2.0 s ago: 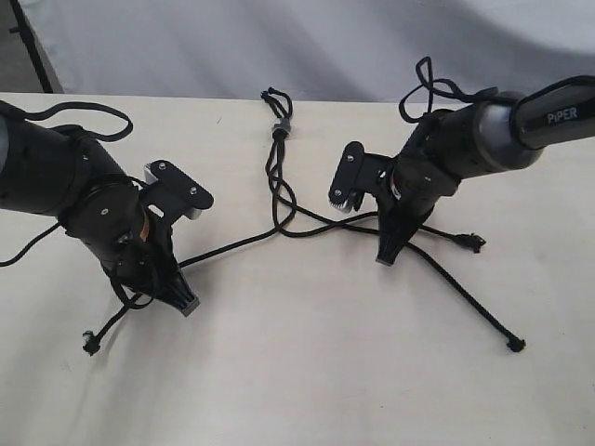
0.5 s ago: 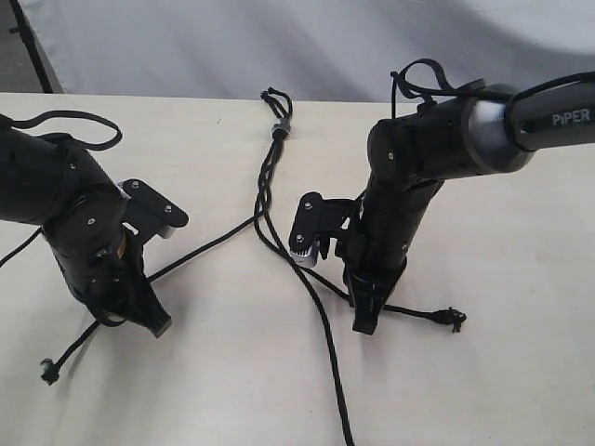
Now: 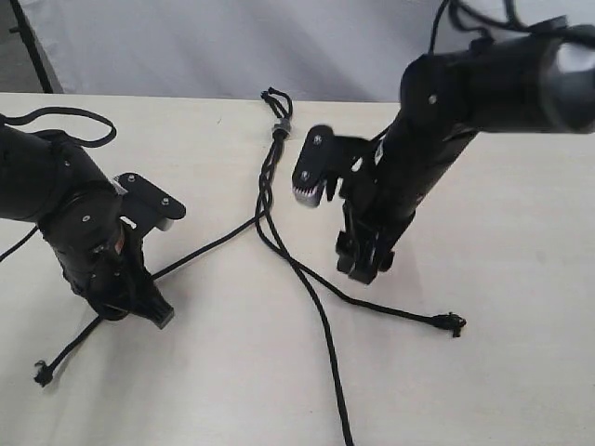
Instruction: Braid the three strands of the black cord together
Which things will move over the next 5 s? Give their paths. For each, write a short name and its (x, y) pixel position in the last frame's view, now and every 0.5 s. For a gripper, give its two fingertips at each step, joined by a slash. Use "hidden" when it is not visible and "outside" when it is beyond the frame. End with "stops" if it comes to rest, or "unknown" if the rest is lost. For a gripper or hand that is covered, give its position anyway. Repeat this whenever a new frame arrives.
black three-strand cord: (265, 262) (265, 262) (266, 262) (264, 262) (260, 257) (252, 249) (254, 255) (262, 261) (266, 263) stops
robot's left gripper: (118, 293)/(140, 312) (282, 288)/(309, 305) (328, 339)/(356, 359) (331, 337)/(360, 357) (325, 360)/(328, 363) (203, 260)/(204, 263) (178, 285)/(179, 286) (212, 337)/(213, 339) (183, 312)/(184, 313) (177, 298)/(196, 322) (174, 299)/(194, 325)
robot's right gripper: (344, 278)/(358, 227) (441, 190)/(478, 157) (429, 188)/(465, 154) (421, 187)/(455, 153) (420, 187)/(454, 153) (420, 190)/(453, 156) (419, 189)/(453, 155) (417, 190)/(451, 157) (403, 189)/(437, 160) (322, 248)/(352, 216) (223, 433)/(260, 363)

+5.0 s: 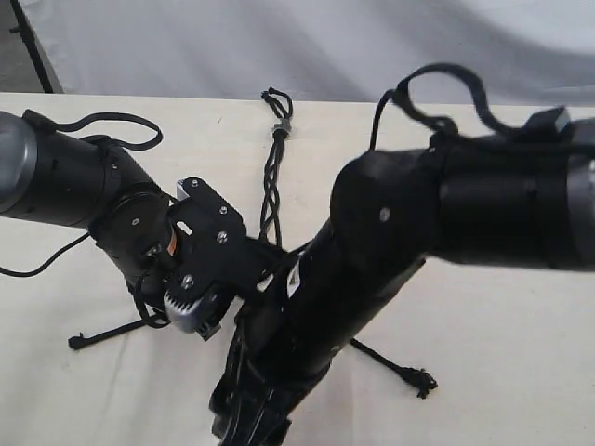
black three-strand cord: (266, 263) (266, 263) (270, 256) (264, 260) (258, 265) (268, 260) (279, 262) (279, 262) (280, 265) (280, 267) (264, 262)
robot's left gripper: (174, 299)/(194, 325) (170, 302)/(190, 327) (170, 302)/(190, 327) (169, 302)/(190, 328) (169, 303)/(190, 328) (169, 303)/(190, 328) (168, 303)/(189, 328) (170, 260)/(196, 282) (300, 327)/(332, 349) (327, 347)/(360, 367) (286, 382)/(292, 389)
robot's right gripper: (223, 433)/(260, 363) outside/(254, 417) (304, 304)/(304, 302) (381, 310)/(382, 309) (275, 434)/(276, 432) (373, 254)/(374, 253) (394, 283)/(409, 266) (433, 196)/(484, 166) (475, 177)/(532, 153) (465, 179)/(520, 154) (465, 179)/(520, 153)

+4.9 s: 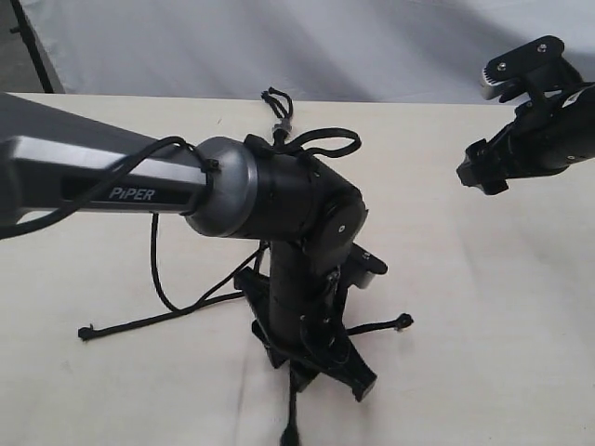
black three-strand cord: (268, 268) (250, 239) (254, 244) (268, 258) (279, 263) (278, 265) (277, 269) (277, 269) (277, 269) (276, 268) (271, 262)
robot's left gripper: (290, 369)/(314, 393) (214, 280)/(215, 282) (191, 295)/(191, 297) (247, 337)/(248, 340) (238, 325)/(239, 327) (232, 303)/(257, 362) (216, 260)/(217, 261) (167, 260)/(168, 261) stops
robot's right gripper: (465, 179)/(520, 153) (465, 179)/(520, 153) (465, 178)/(520, 153) (464, 179)/(519, 154) (464, 179)/(519, 154) (456, 184)/(511, 159) (387, 252)/(425, 208) (311, 308)/(341, 250) (232, 396)/(277, 333) (269, 402)/(274, 395) (299, 284)/(299, 282)

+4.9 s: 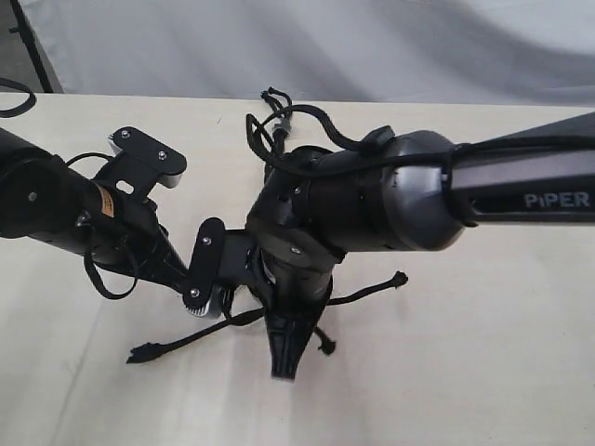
black three-strand cord: (272, 260) (265, 271) (262, 279) stops
robot's left gripper: (168, 258)/(169, 258) (168, 258)/(169, 258) (164, 266)/(164, 267) (163, 267)/(163, 268) (167, 260)/(168, 261) (152, 198)/(153, 198) (77, 97)/(78, 97) outside outside outside outside
robot's right gripper: (294, 314)/(294, 312) (324, 311)/(324, 309) (293, 411)/(293, 409) (299, 400)/(298, 393) (299, 331)/(300, 260) (376, 124)/(427, 60) (381, 112)/(435, 47) (379, 108)/(433, 44) stops

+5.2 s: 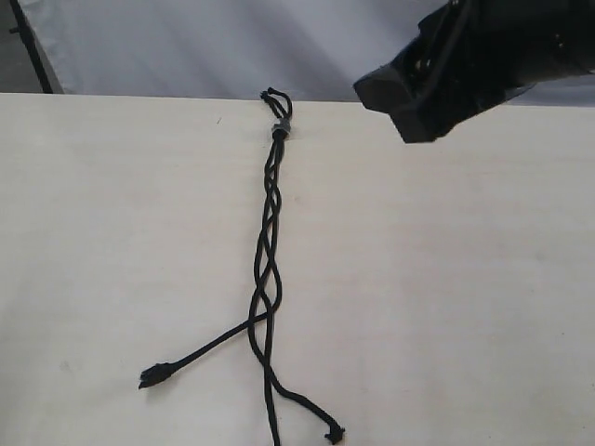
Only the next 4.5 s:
robot's right gripper: (360, 90)/(420, 35) (411, 276)/(473, 258) (498, 293)/(564, 278) outside outside outside stops

